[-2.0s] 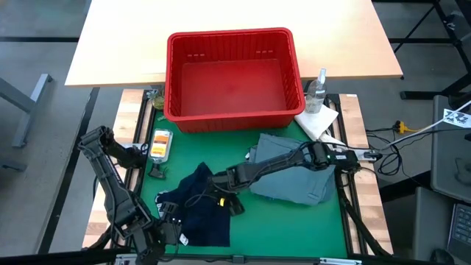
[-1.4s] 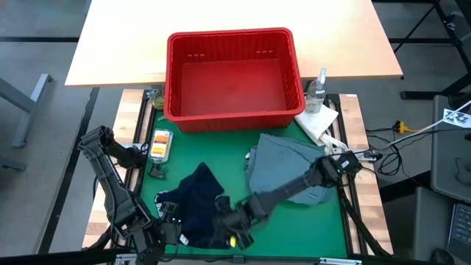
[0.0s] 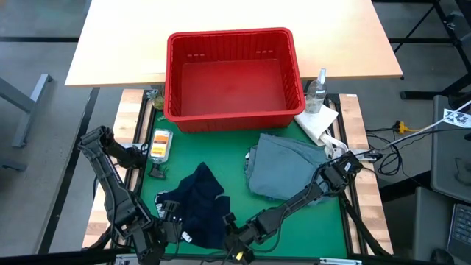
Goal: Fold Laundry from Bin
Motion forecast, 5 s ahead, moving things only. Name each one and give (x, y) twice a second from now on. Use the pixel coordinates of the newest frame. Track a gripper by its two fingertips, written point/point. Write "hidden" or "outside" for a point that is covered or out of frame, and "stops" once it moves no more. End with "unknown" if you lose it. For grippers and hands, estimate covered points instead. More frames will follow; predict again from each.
navy blue boxer shorts: (197, 208) (197, 208) (197, 208) (201, 212) (207, 218) (206, 218) (203, 211) (201, 204) stops
left gripper: (180, 227)/(176, 228) (181, 226)/(176, 228) (181, 226)/(177, 228) (185, 238)/(181, 240) (190, 252)/(186, 255) (189, 254)/(185, 257) (176, 238)/(173, 241) (167, 226)/(164, 229) (163, 219)/(159, 222) (157, 213)/(149, 218) (155, 216)/(146, 220)
right gripper: (223, 238)/(226, 249) (224, 237)/(226, 244) (224, 236)/(226, 240) (236, 229)/(238, 233) (251, 222)/(252, 225) (249, 210)/(251, 213) (225, 188)/(228, 191) (215, 175)/(218, 178) (211, 174)/(216, 177) (208, 170)/(217, 177) (208, 177)/(218, 183)

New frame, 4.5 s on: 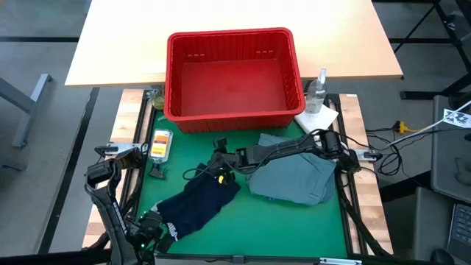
navy blue boxer shorts: (198, 202) (198, 202) (197, 202) (194, 201) (201, 199) (204, 201) (205, 202) (206, 202) (209, 203) stops
left gripper: (157, 213)/(149, 218) (155, 216)/(146, 220) (165, 229)/(154, 233) (179, 227)/(168, 231) (180, 233)/(171, 237) (183, 231)/(173, 235) (182, 229)/(174, 232) (180, 228)/(174, 231) (178, 230)/(173, 232) stops
right gripper: (208, 170)/(217, 177) (208, 177)/(218, 183) (216, 188)/(223, 197) (213, 188)/(219, 196) (219, 188)/(222, 192) (221, 190)/(224, 194) (222, 191)/(224, 194) (222, 190)/(224, 194) (222, 190)/(224, 193) (222, 189)/(224, 193) (216, 187)/(222, 194)

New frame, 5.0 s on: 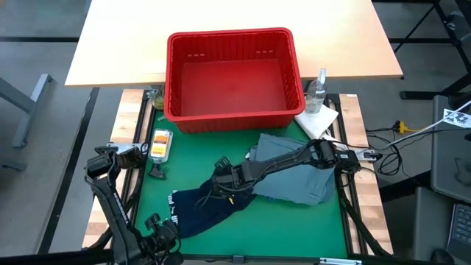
left gripper: (176, 231)/(173, 233) (176, 231)/(173, 233) (176, 231)/(173, 233) (176, 231)/(173, 233) (176, 231)/(173, 233) (176, 231)/(174, 233) (181, 230)/(178, 232) (185, 226)/(180, 229) stops
right gripper: (216, 187)/(222, 194) (213, 183)/(220, 191) (213, 184)/(220, 192) (213, 185)/(219, 193) (212, 185)/(219, 193) (211, 184)/(217, 192) (210, 183)/(216, 190) (210, 181)/(215, 186) (210, 178)/(213, 181) (209, 178)/(212, 181) (213, 196)/(215, 199)

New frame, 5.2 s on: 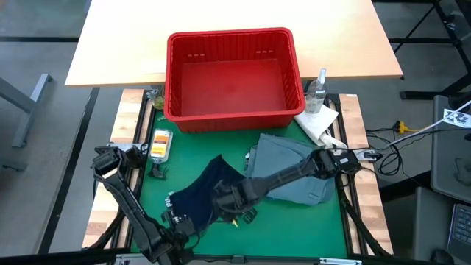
navy blue boxer shorts: (206, 196) (206, 195) (206, 194) (207, 194) (207, 211) (206, 238) (208, 254) (211, 242) (212, 239) (209, 247) (212, 229)
left gripper: (185, 227)/(176, 230) (185, 227)/(176, 229) (185, 227)/(177, 228) (184, 226)/(179, 228) (182, 233)/(179, 236) (180, 247)/(178, 250) (181, 257)/(179, 260) (183, 246)/(181, 249) (183, 244)/(180, 247) (182, 248)/(179, 251) (185, 229)/(182, 232)
right gripper: (216, 207)/(218, 210) (217, 208)/(219, 211) (218, 209)/(221, 212) (219, 210)/(221, 212) (221, 216)/(223, 219) (227, 228)/(228, 232) (235, 244)/(236, 248) (229, 225)/(230, 228) (229, 221)/(231, 225) (234, 232)/(236, 235) (232, 209)/(234, 212)

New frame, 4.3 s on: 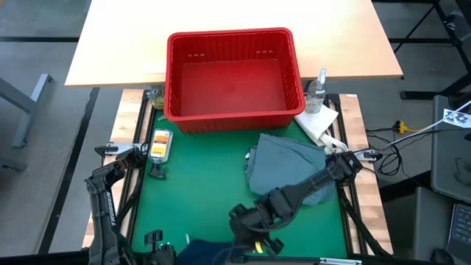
navy blue boxer shorts: (208, 255) (211, 237) (214, 218) (215, 203) (211, 203) (209, 216) (207, 232) (207, 245) (210, 232) (210, 214) (204, 214)
left gripper: (180, 256)/(178, 259) (183, 237)/(181, 240) (187, 218)/(184, 221) (188, 202)/(185, 205) (185, 199)/(182, 202) (176, 211)/(174, 214) (168, 230)/(166, 233) (167, 245)/(166, 248) (176, 230)/(175, 233) (181, 214)/(180, 217) (179, 215)/(177, 218)
right gripper: (235, 241)/(236, 244) (232, 218)/(235, 221) (230, 196)/(233, 199) (229, 180)/(232, 182) (229, 183)/(232, 186) (231, 201)/(234, 204) (239, 221)/(241, 224) (246, 236)/(248, 240) (240, 224)/(242, 227) (235, 207)/(237, 210) (229, 209)/(231, 213)

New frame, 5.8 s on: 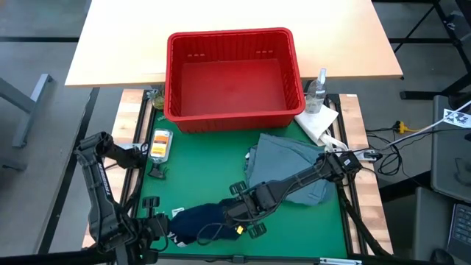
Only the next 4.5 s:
navy blue boxer shorts: (202, 222) (203, 222) (203, 222) (203, 222) (203, 224) (204, 227) (204, 229) (211, 207) (204, 215) (204, 216)
left gripper: (172, 226)/(171, 229) (172, 227)/(171, 230) (172, 227)/(171, 230) (172, 227)/(171, 230) (171, 226)/(170, 229) (169, 224)/(168, 226) (168, 221)/(166, 224) (162, 214)/(161, 217) (160, 210)/(158, 213) (164, 211)/(162, 214)
right gripper: (224, 216)/(225, 220) (221, 224)/(224, 233) (219, 232)/(223, 243) (218, 237)/(222, 245) (222, 235)/(225, 241) (228, 230)/(231, 235) (235, 225)/(236, 229) (245, 211)/(247, 215) stops

